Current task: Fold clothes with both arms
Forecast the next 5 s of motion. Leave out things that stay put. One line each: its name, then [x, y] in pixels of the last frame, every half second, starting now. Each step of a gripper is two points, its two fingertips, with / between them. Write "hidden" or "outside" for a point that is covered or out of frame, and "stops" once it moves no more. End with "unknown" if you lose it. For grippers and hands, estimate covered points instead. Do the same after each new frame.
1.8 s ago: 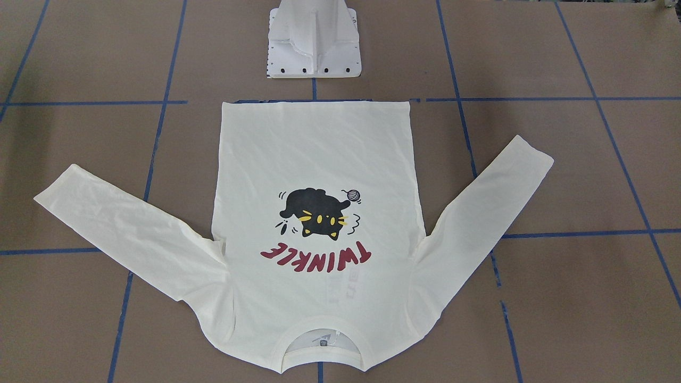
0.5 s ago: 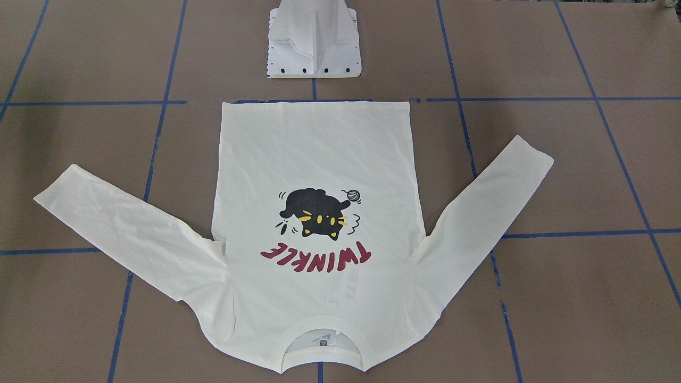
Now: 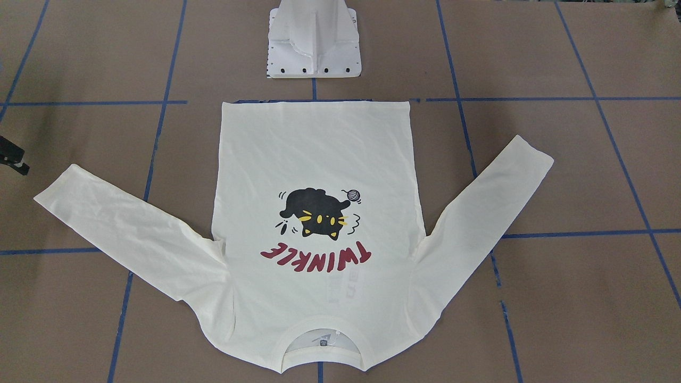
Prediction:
white long-sleeved cat shirt: [315, 236] [315, 236] [315, 236] [315, 236] [315, 236] [315, 236] [318, 237] [322, 237] [326, 237] [332, 237] [338, 236]
robot's right gripper: [21, 171]/outside [70, 180]/[33, 182] [71, 186]/[36, 186] [71, 186]/[46, 186] [69, 184]/[52, 184] [63, 185]/[62, 185] [71, 182]/[69, 183] [105, 195]/[103, 195] [201, 221]/[200, 221] [311, 254]/[309, 254] [376, 263]/[375, 263]

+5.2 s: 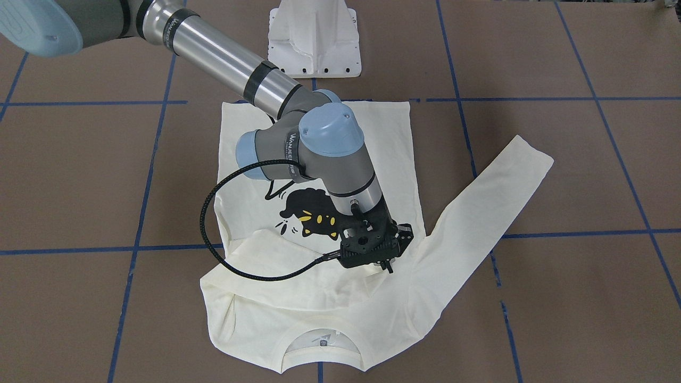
robot's left gripper: outside outside outside outside outside/[680, 164] [627, 162]/[593, 166] [555, 154]/[529, 164] [548, 155]/[523, 167] [552, 153]/[528, 166] [552, 150]/[527, 163] [548, 149]/[524, 161]
robot's right gripper: [388, 270]/[386, 271] [410, 269]/[409, 270] [431, 255]/[425, 257] [449, 242]/[414, 255] [436, 220]/[389, 229] [316, 209]/[270, 211] [194, 190]/[143, 195] [167, 183]/[117, 191] stops

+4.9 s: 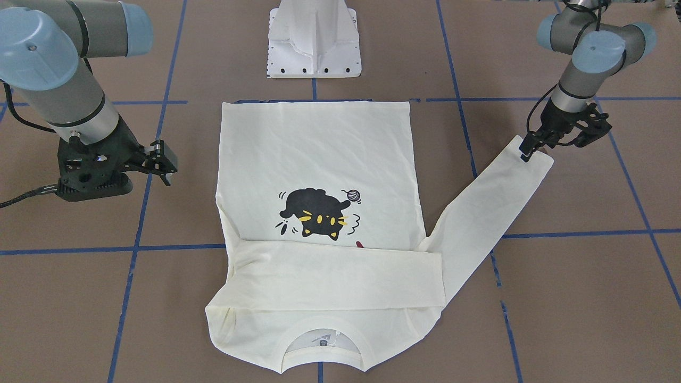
white long-sleeved cat shirt: [340, 236] [340, 235] [340, 235] [340, 234] [339, 234] [334, 235] [330, 236] [327, 236] stops
robot's left gripper: [549, 149]/[524, 161] [544, 150]/[523, 161] [536, 152]/[523, 160] [523, 152]/[521, 153] [502, 155]/[502, 155] [469, 185]/[468, 185] [420, 225]/[420, 225] [301, 246]/[300, 246] [268, 255]/[267, 255] [260, 256]/[245, 259] [282, 249]/[240, 253]
robot's right gripper: [168, 183]/[117, 190] [169, 181]/[118, 189] [169, 181]/[118, 188] [169, 180]/[118, 188] [162, 177]/[112, 184] [134, 161]/[85, 166] [93, 148]/[45, 150] [82, 148]/[35, 149] [83, 149]/[36, 151] [85, 153]/[37, 155] [88, 154]/[40, 156]

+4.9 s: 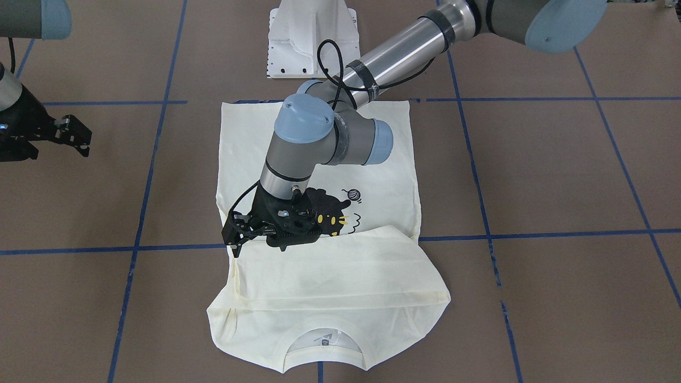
robot's left gripper: [276, 251]/[237, 255] [324, 223]/[283, 225] [390, 174]/[350, 171] [421, 145]/[383, 141] [420, 143]/[382, 138] [420, 143]/[382, 138] [421, 143]/[383, 139] [422, 144]/[384, 140] [423, 144]/[385, 141] [410, 118]/[379, 119] [410, 105]/[382, 111]
robot's right gripper: [86, 154]/[39, 156] [128, 153]/[85, 154] [194, 137]/[157, 137] [237, 108]/[205, 106] [242, 105]/[211, 103] [240, 107]/[211, 106] [235, 110]/[218, 109] [230, 110]/[223, 109] [228, 110]/[227, 110] [231, 105]/[230, 105] [232, 104]/[231, 104]

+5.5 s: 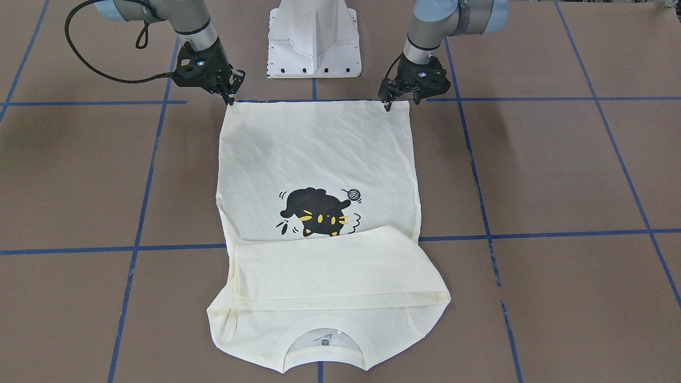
white long-sleeved cat shirt: [323, 236] [323, 236] [323, 236] [324, 233] [324, 222] [324, 210] [323, 193] [315, 162] [314, 156] [317, 169] [320, 186]
robot's left gripper: [414, 105]/[387, 111] [415, 107]/[393, 112] [411, 108]/[397, 111] [407, 108]/[398, 110] [403, 109]/[401, 109] [397, 93]/[395, 93] [390, 55]/[388, 55] [389, 33]/[388, 33] [388, 30]/[386, 30] [405, 64]/[403, 64] [410, 103]/[408, 103]
robot's right gripper: [232, 104]/[231, 104] [232, 105]/[231, 105] [231, 105]/[230, 105] [231, 106]/[230, 105] [231, 105]/[230, 105] [226, 95]/[225, 95] [215, 71]/[214, 71] [207, 32]/[206, 33] [216, 45]/[215, 45] [209, 93]/[208, 93] [214, 136]/[213, 136]

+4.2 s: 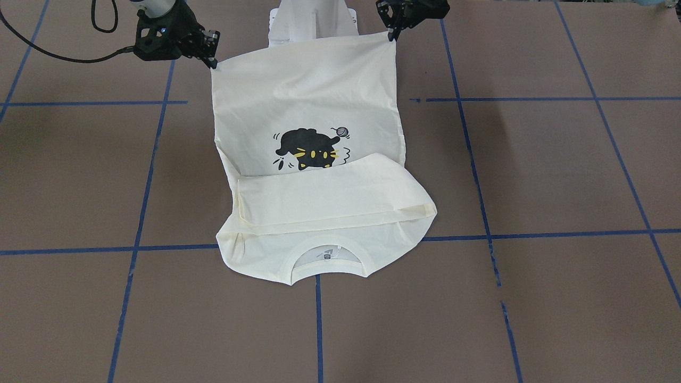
white long-sleeved cat shirt: [315, 160] [318, 177] [322, 194] [324, 207] stops
robot's left gripper: [393, 44]/[392, 44] [406, 79]/[404, 79] [420, 119]/[418, 119] [433, 177]/[431, 178] [442, 211]/[441, 212] [438, 220]/[436, 220] [436, 221]/[433, 222] [446, 219]/[425, 225] [453, 209]/[416, 218] [450, 203]/[413, 211] [450, 202]/[412, 210]
robot's right gripper: [215, 69]/[214, 69] [213, 114]/[212, 114] [212, 156]/[211, 156] [218, 222]/[216, 222] [219, 259]/[218, 259] [216, 268]/[215, 268] [225, 262]/[224, 262] [239, 257]/[217, 252] [246, 208]/[212, 206] [232, 178]/[200, 176] [243, 173]/[212, 171]

